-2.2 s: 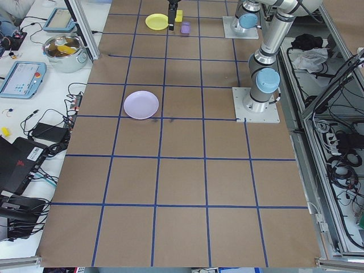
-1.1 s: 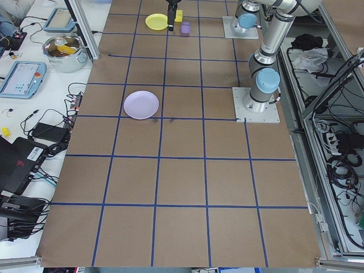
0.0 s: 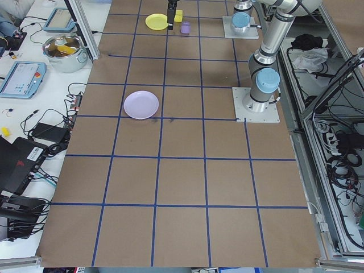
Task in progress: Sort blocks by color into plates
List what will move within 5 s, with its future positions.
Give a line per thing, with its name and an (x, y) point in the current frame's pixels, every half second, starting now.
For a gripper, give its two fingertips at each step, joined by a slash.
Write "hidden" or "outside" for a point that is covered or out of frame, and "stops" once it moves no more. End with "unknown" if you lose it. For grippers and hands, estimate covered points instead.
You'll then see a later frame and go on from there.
yellow block: (179, 16) (179, 16) (179, 16) (177, 15) (173, 11) (169, 7) (165, 8) (160, 13) (157, 16) (157, 17) (157, 19)
right gripper: outside outside outside (176, 17)/(176, 14) (173, 13)/(173, 10) (170, 9)/(170, 6) (165, 11)/(165, 8) (160, 16)/(160, 12) (161, 19)/(161, 15) (169, 20)/(169, 16) (177, 21)/(177, 17)

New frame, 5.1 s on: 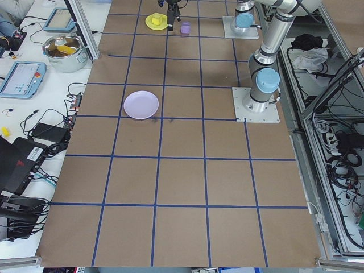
purple block: (185, 27) (185, 27) (185, 27) (185, 27) (185, 27) (182, 26) (179, 25) (175, 24) (176, 43) (178, 63) (179, 68)
right gripper: (179, 21)/(179, 17) (182, 25)/(182, 21) (185, 28)/(184, 24) (186, 30)/(185, 26) (187, 30)/(185, 26) (184, 29)/(182, 25) (180, 28)/(178, 25) (177, 27)/(174, 24) (178, 45)/(176, 42) (180, 66)/(178, 62) (181, 66)/(180, 61)

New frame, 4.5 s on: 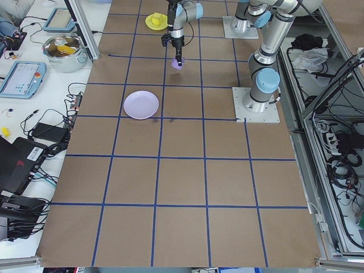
left gripper: (170, 31)/(171, 27) (170, 31)/(171, 27) (169, 35)/(169, 31) (167, 40)/(167, 35) (165, 45)/(165, 40) (167, 53)/(167, 49) (170, 63)/(170, 58) (173, 66)/(173, 61) (176, 69)/(176, 64) (177, 72)/(177, 66) (178, 73)/(178, 68)

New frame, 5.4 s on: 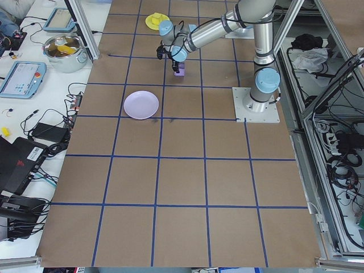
purple block: (179, 69) (170, 70) (161, 71) (151, 83) (142, 95) (141, 100) (141, 102) (140, 104) stops
left gripper: (178, 73)/(178, 68) (168, 74)/(169, 69) (159, 75)/(159, 71) (150, 87)/(150, 82) (141, 99)/(141, 94) (139, 104)/(140, 99) (141, 95)/(142, 89) (144, 83)/(144, 78) (147, 71)/(147, 65) (154, 57)/(154, 51) (160, 46)/(160, 41)

